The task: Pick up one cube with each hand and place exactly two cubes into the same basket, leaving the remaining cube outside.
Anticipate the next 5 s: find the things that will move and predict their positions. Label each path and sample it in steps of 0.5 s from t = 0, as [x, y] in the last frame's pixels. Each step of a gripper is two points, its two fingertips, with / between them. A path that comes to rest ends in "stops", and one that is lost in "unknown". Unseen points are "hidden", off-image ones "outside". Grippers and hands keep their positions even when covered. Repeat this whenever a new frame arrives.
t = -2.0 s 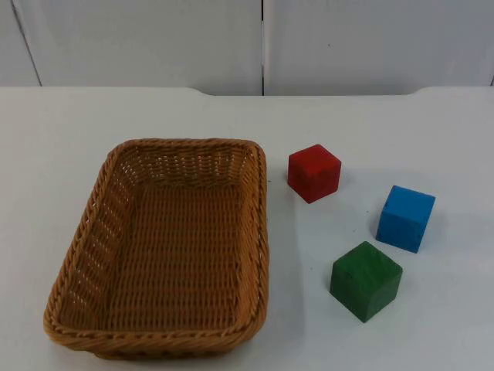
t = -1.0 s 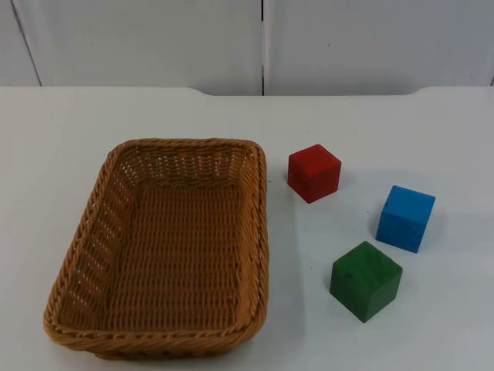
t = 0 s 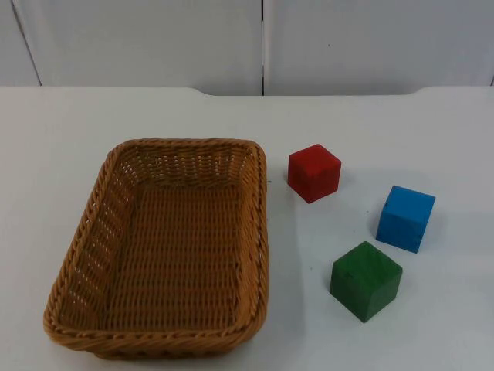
robot's left gripper: outside outside outside outside outside/[1, 77] outside/[65, 57] [140, 113]/[210, 155] [257, 139]/[323, 192] [320, 203]/[381, 263] [325, 220]/[383, 278] [326, 230]/[383, 284]
robot's right gripper: outside outside outside outside outside [446, 98]/outside [440, 148]/[492, 122] [438, 181]/[480, 149] [417, 219]/[449, 181] [400, 237]/[427, 199] [393, 234]/[420, 194]

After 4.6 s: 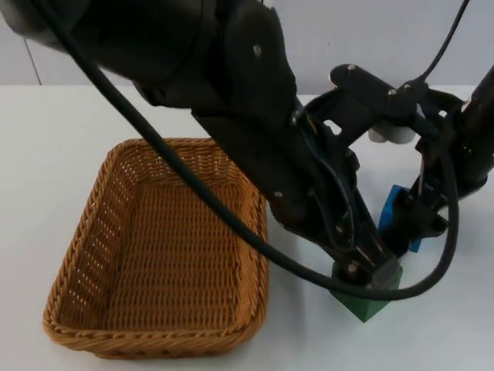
green cube: [366, 281] [366, 281] [366, 281] [366, 281] [366, 281] [365, 279] [367, 260] [391, 200] [415, 139] [360, 157] [260, 162]
blue cube: [405, 219] [405, 219] [405, 219] [405, 219] [405, 219] [406, 218] [411, 202] [422, 135] [434, 69] [431, 69] [381, 90]
robot's left gripper: [326, 221]/[383, 279] [327, 227]/[385, 280] [323, 250]/[381, 300] [332, 259]/[389, 312] [333, 254]/[388, 304] [336, 261]/[381, 303] [344, 263]/[375, 291] [374, 175]/[414, 201] [380, 147]/[424, 170] [332, 159]/[371, 180] [234, 166]/[269, 182]
robot's right gripper: [397, 238]/[424, 199] [393, 234]/[420, 194] [391, 245]/[418, 206] [391, 243]/[417, 205] [393, 239]/[415, 208] [393, 238]/[414, 208] [397, 234]/[411, 213] [411, 135]/[428, 110] [421, 91]/[442, 67] [418, 89]/[442, 68] [366, 107]/[389, 86]

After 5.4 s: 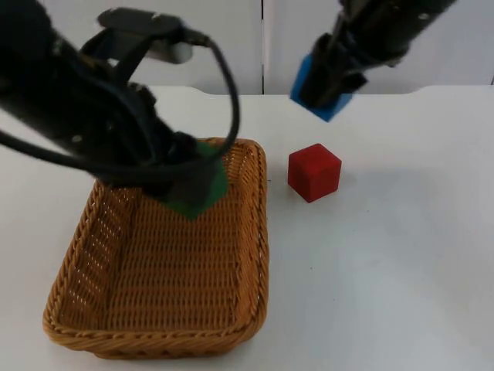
green cube: [190, 177] [166, 215] [138, 247] [137, 250] [136, 254] [135, 256] [132, 272] [130, 282] stops
blue cube: [323, 83] [246, 110] [219, 135] [211, 158] [202, 181] [198, 190] [196, 193] stops
robot's left gripper: [161, 185]/[196, 198] [140, 219]/[177, 233] [111, 254]/[149, 267] [110, 240]/[149, 252] [111, 253]/[149, 265] [110, 263]/[148, 276] [99, 259]/[161, 280] [93, 182]/[163, 201] [30, 38]/[116, 58] outside outside
robot's right gripper: [302, 98]/[325, 79] [228, 123]/[251, 104] [203, 146]/[226, 126] [178, 164]/[202, 143] [183, 195]/[206, 175] [184, 199]/[207, 179] [183, 200]/[208, 177] [162, 77]/[197, 54] outside outside outside

